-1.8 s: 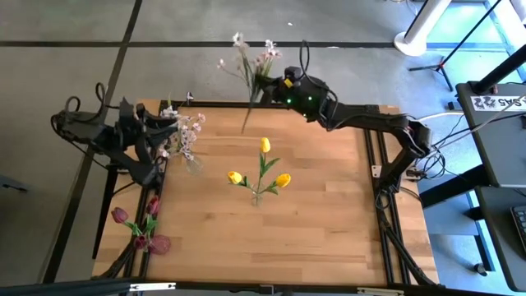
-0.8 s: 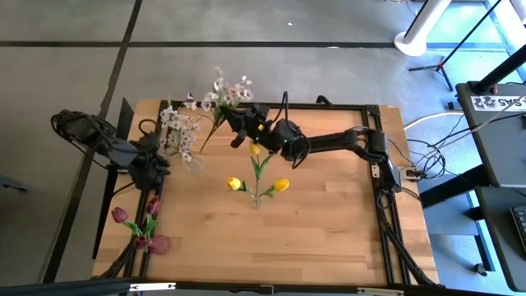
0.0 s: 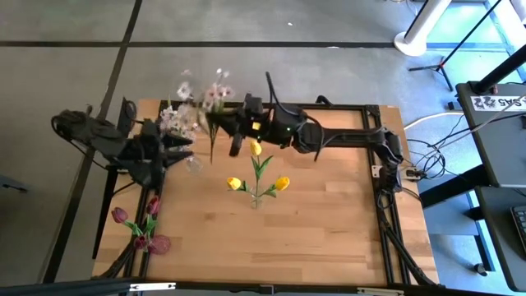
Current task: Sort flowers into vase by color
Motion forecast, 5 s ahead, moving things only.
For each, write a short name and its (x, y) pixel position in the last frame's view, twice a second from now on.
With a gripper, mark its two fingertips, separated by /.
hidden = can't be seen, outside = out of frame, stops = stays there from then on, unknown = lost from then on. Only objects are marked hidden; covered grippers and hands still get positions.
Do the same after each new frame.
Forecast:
pale pink blossom sprig: (207, 107) (196, 132) (194, 134) (186, 134) (175, 149) (165, 165) (163, 178) (165, 178) (171, 168) (189, 154) (207, 141)
robot's left gripper: (192, 143)/(192, 153) (215, 139)/(218, 153) (218, 140)/(220, 148) (216, 142)/(216, 143) (209, 157)/(209, 157) (189, 168)/(189, 168) (199, 182)/(199, 183) (191, 171)/(191, 171) (189, 160)/(189, 160) (207, 154)/(207, 154) (220, 131)/(220, 131)
robot's right gripper: (209, 114)/(209, 114) (207, 139)/(207, 139) (207, 140)/(208, 137) (207, 138)/(212, 121) (211, 141)/(218, 121) (213, 143)/(221, 122) (227, 152)/(233, 127) (242, 175)/(251, 149) (248, 169)/(261, 145) stops

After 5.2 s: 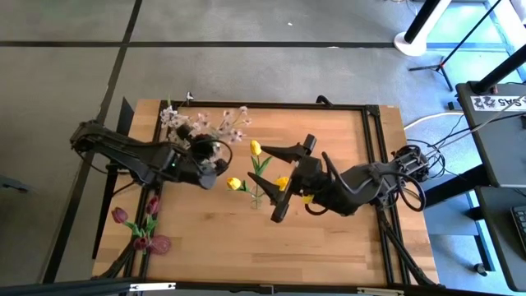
pale pink blossom sprig: (214, 137) (209, 133) (204, 129) (197, 125) (190, 124) (187, 132) (186, 149) (188, 161) stops
pale pink blossom sprig: (181, 134) (180, 133) (180, 133) (178, 132) (177, 132) (178, 134) (181, 141) (188, 149) (193, 155) stops
robot's left gripper: (218, 133)/(218, 133) (210, 142)/(210, 142) (204, 126)/(204, 126) (200, 127)/(201, 127) (198, 127)/(198, 127) (199, 138)/(200, 139) (200, 149)/(201, 149) (201, 164)/(201, 164) (200, 169)/(201, 170) (198, 168)/(202, 173) (195, 172)/(201, 182)
robot's right gripper: (248, 172)/(261, 148) (251, 166)/(264, 143) (251, 167)/(264, 144) (251, 167)/(265, 145) (251, 167)/(265, 144) (251, 168)/(265, 145) (260, 162)/(273, 139) (261, 162)/(274, 139) (261, 163)/(274, 140) (261, 163)/(274, 140) (258, 170)/(269, 146)

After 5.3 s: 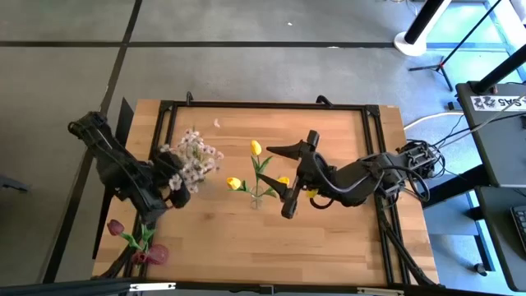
pale pink blossom sprig: (190, 163) (191, 165) (190, 165) (186, 167) (175, 174) (170, 173) (166, 174) stops
pale pink blossom sprig: (195, 155) (195, 160) (194, 163) (193, 167) (190, 169) stops
robot's left gripper: (190, 166)/(196, 176) (187, 171)/(189, 182) (182, 173)/(182, 185) (178, 177)/(178, 180) (174, 169)/(173, 178) (166, 158)/(165, 169) (152, 126)/(149, 134) (168, 128)/(168, 130) (175, 146)/(175, 146) (183, 157)/(183, 157) (187, 162)/(187, 162)
robot's right gripper: (257, 173)/(267, 149) (259, 176)/(269, 153) (259, 177)/(269, 154) (260, 178)/(269, 155) (259, 176)/(268, 153) (259, 176)/(268, 153) (251, 161)/(260, 139) (232, 149)/(239, 131) (265, 137)/(265, 136) (298, 126)/(299, 125) (307, 137)/(307, 136)

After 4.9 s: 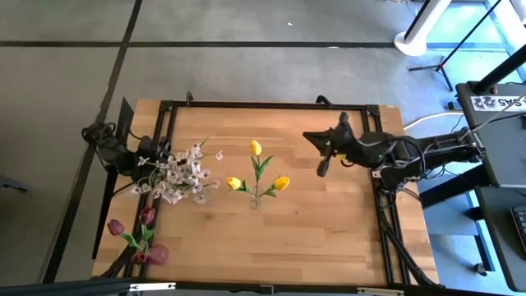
robot's left gripper: (187, 162)/(187, 162) (187, 152)/(187, 152) (195, 145)/(195, 145) (191, 134)/(191, 134) (190, 133)/(190, 133) (205, 147)/(205, 147) (207, 154)/(207, 154) stops
robot's right gripper: (302, 135)/(303, 134) (314, 137)/(314, 136) (327, 139)/(327, 138) (339, 144)/(339, 144) (333, 152)/(333, 151) (330, 169)/(330, 169) (331, 159)/(331, 158) stops

